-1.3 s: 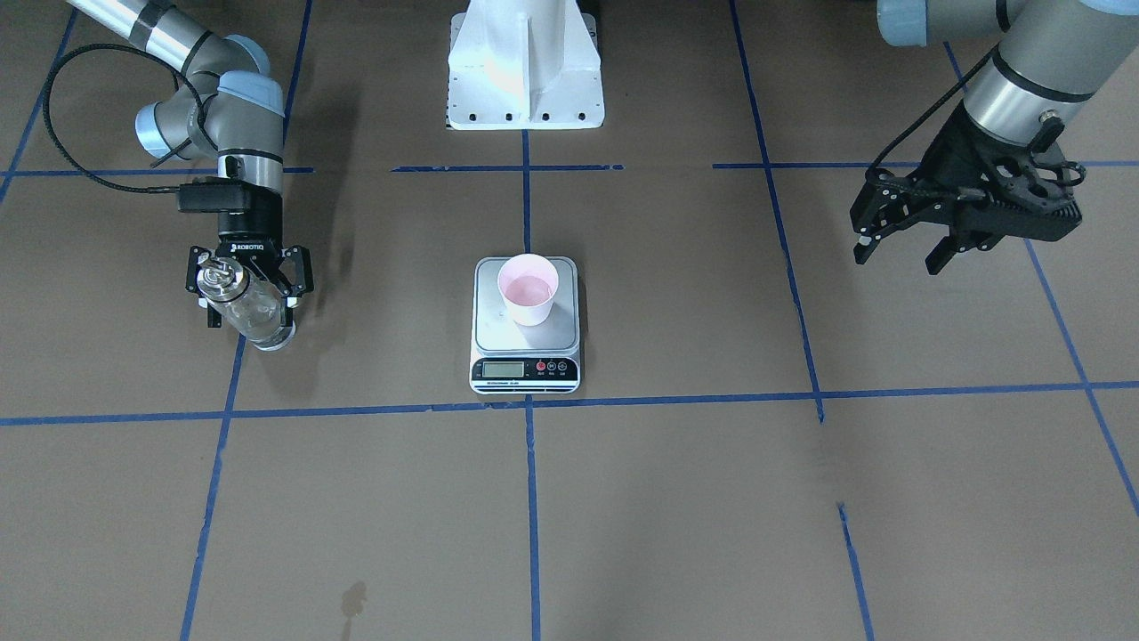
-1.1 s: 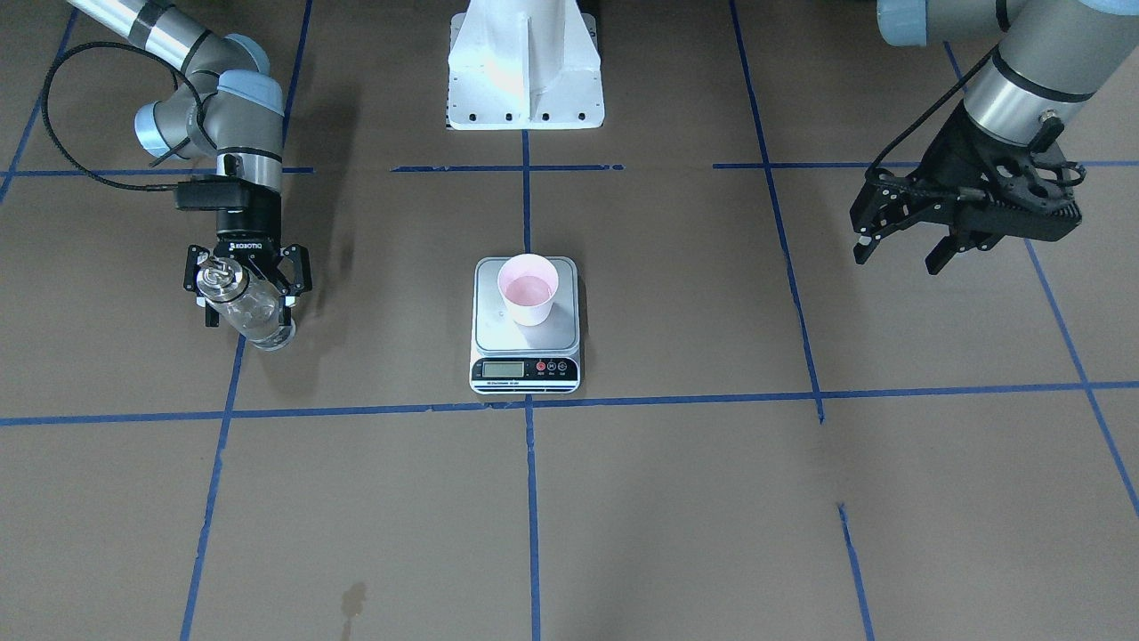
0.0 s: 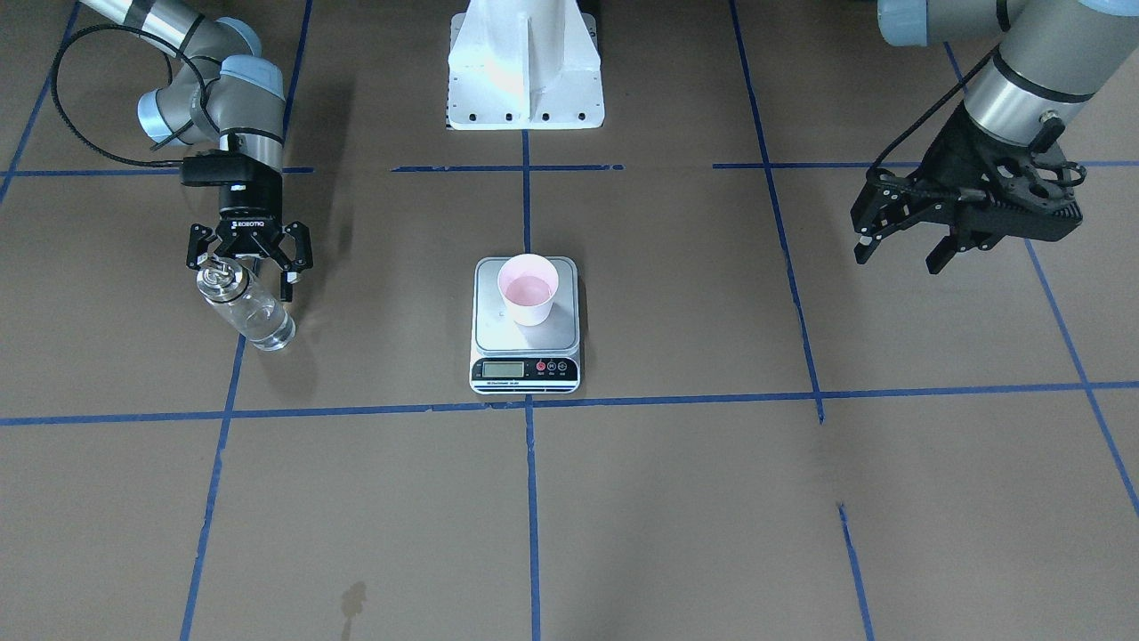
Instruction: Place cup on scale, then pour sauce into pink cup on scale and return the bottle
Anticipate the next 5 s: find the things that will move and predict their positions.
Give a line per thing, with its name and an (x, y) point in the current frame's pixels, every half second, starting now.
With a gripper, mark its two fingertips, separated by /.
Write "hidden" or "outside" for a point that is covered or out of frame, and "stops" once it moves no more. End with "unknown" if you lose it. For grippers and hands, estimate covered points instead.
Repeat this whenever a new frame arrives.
robot's left gripper: (927, 268)/(861, 258) (927, 267)/(861, 257) (926, 266)/(860, 257) (925, 265)/(859, 256) (940, 273)/(873, 260) (1060, 308)/(985, 292) outside outside outside outside outside
robot's right gripper: (282, 306)/(215, 309) (271, 286)/(206, 291) (225, 269)/(160, 277) (187, 264)/(121, 278) (70, 331)/outside outside outside outside outside outside outside

